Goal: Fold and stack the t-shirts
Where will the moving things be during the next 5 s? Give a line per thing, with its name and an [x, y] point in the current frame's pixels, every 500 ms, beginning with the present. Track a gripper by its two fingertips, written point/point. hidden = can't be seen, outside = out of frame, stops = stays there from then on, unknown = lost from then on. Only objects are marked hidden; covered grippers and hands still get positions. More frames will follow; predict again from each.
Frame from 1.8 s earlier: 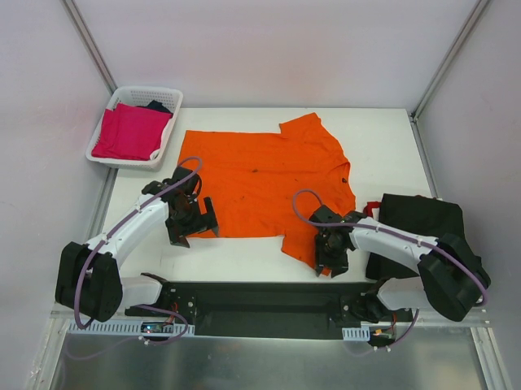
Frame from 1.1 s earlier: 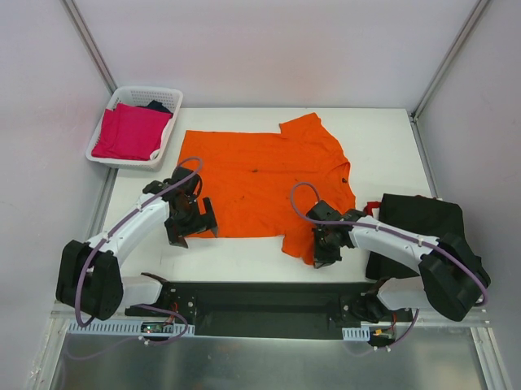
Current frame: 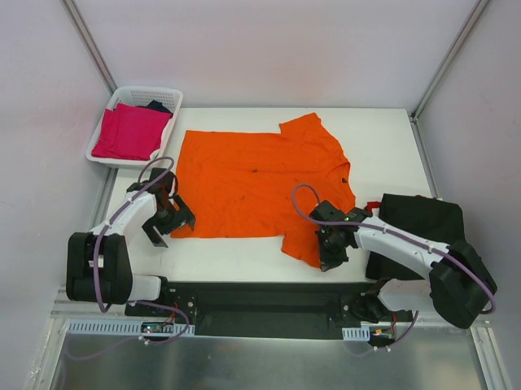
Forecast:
orange t-shirt: [270, 187] [270, 187] [270, 187] [270, 187] [270, 187] [270, 187] [270, 187] [270, 185] [269, 181] [269, 175] [269, 170]
robot's left gripper: [167, 244]/[190, 229] [168, 235]/[184, 225] [168, 238]/[180, 230] [163, 244]/[175, 235] [168, 237]/[178, 230] [173, 232]/[175, 231] [174, 225]/[174, 225] [173, 222]/[173, 221] [171, 205]/[172, 205] [175, 193]/[175, 193] [179, 182]/[179, 182]
robot's right gripper: [323, 269]/[323, 269] [324, 269]/[324, 269] [324, 270]/[324, 270] [325, 271]/[325, 271] [327, 271]/[327, 271] [327, 271]/[327, 271] [327, 270]/[327, 270] [328, 246]/[328, 246] [337, 228]/[337, 228] [339, 207]/[339, 207] [334, 194]/[334, 194]

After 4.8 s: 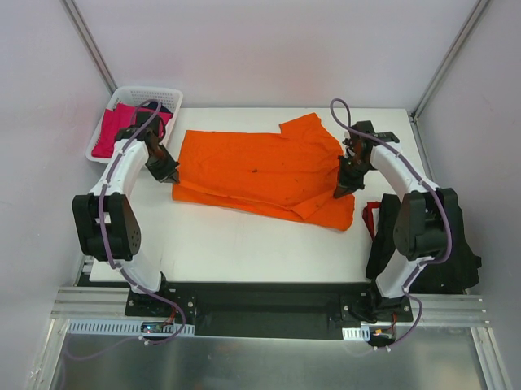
robot's left gripper: [177, 181]/[178, 181] [181, 179]/[182, 179] [182, 181]/[182, 181] [184, 182]/[185, 182] [184, 184]/[185, 183] [185, 180]/[185, 180] [185, 179]/[186, 179] [173, 186]/[196, 171] [183, 186]/[206, 174] [190, 192]/[213, 182] [188, 194]/[212, 185]
robot's right gripper: [336, 196]/[336, 196] [332, 191]/[332, 191] [335, 185]/[335, 185] [336, 185]/[336, 185] [336, 183]/[336, 183] [336, 178]/[336, 178] [336, 176]/[336, 176] [332, 176]/[340, 179] [322, 187]/[329, 189] [303, 196]/[309, 198] [301, 197]/[307, 198]

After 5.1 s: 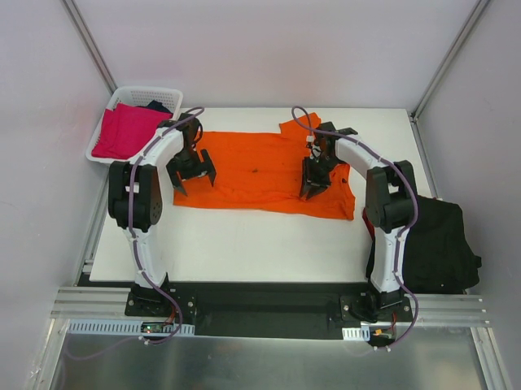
robot's left gripper: [188, 194]/[212, 185] [187, 194]/[212, 185] [187, 194]/[212, 185] [187, 195]/[212, 186] [187, 196]/[212, 187] [186, 199]/[211, 189] [196, 195]/[220, 186] [195, 196]/[220, 187] [192, 196]/[217, 188] [191, 195]/[217, 187] [199, 190]/[223, 183]
robot's right gripper: [301, 196]/[307, 198] [301, 201]/[306, 202] [302, 203]/[305, 203] [303, 197]/[303, 197] [307, 181]/[307, 181] [301, 176]/[314, 179] [319, 173]/[326, 175] [319, 195]/[319, 195] [314, 182]/[314, 182] [312, 179]/[312, 179] [318, 188]/[318, 188]

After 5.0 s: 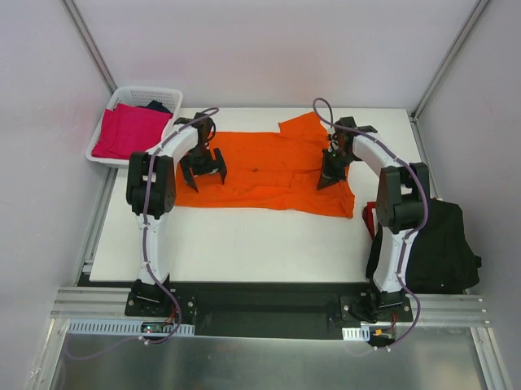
orange t-shirt: [269, 167] [264, 171] [260, 177] [258, 180] [258, 180] [259, 181] [260, 186] [264, 192] [266, 194] stops
robot's left gripper: [199, 190]/[223, 183] [193, 201]/[217, 192] [189, 212]/[214, 203] [188, 214]/[214, 205] [195, 175]/[219, 163] [192, 194]/[215, 183] [191, 193]/[215, 183] [191, 195]/[215, 186] [199, 201]/[210, 197] [210, 193]/[211, 192] [209, 203]/[209, 203]
robot's right gripper: [318, 188]/[318, 188] [319, 207]/[319, 207] [326, 218]/[326, 218] [332, 226]/[332, 226] [338, 193]/[338, 193] [332, 193]/[332, 193] [330, 208]/[330, 208] [336, 227]/[336, 227] [328, 203]/[328, 203] [326, 191]/[326, 191] [327, 196]/[327, 196]

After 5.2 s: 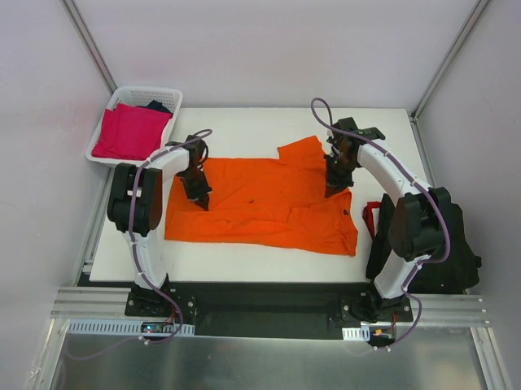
robot's left gripper: [207, 209]/[207, 209] [203, 219]/[204, 218] [195, 198]/[219, 188] [200, 190]/[217, 182] [196, 199]/[215, 191] [195, 199]/[215, 191] [195, 199]/[215, 192] [195, 199]/[215, 192] [195, 199]/[215, 192] [190, 201]/[216, 192] [187, 162]/[209, 151]
robot's right gripper: [326, 196]/[326, 196] [324, 197]/[324, 197] [322, 196]/[323, 197] [315, 177]/[315, 177] [305, 184]/[305, 184] [307, 193]/[307, 193] [313, 187]/[313, 187] [315, 185]/[315, 185] [318, 185]/[318, 185] [316, 181]/[323, 185] [316, 167]/[318, 167]

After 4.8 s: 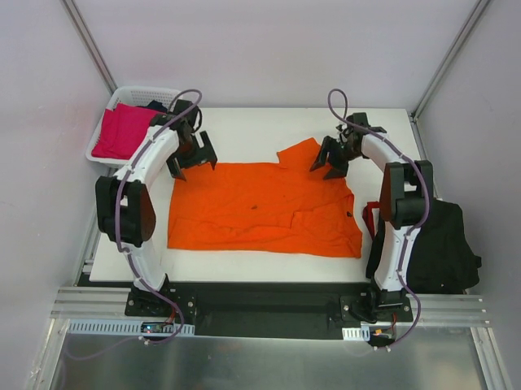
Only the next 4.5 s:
robot's left gripper: [186, 178]/[213, 168] [171, 157]/[188, 142] [144, 154]/[166, 139] [147, 140]/[168, 121] [168, 145]/[186, 133] [175, 159]/[191, 151] [177, 164]/[200, 152] [177, 163]/[198, 149] [193, 169]/[216, 161] [208, 174]/[231, 168]
robot's right gripper: [312, 170]/[324, 177] [334, 157]/[334, 157] [374, 155]/[374, 155] [380, 148]/[380, 148] [378, 140]/[378, 140] [363, 157]/[363, 157] [348, 158]/[348, 158] [347, 157]/[347, 157] [343, 169]/[343, 169] [315, 162]/[315, 162]

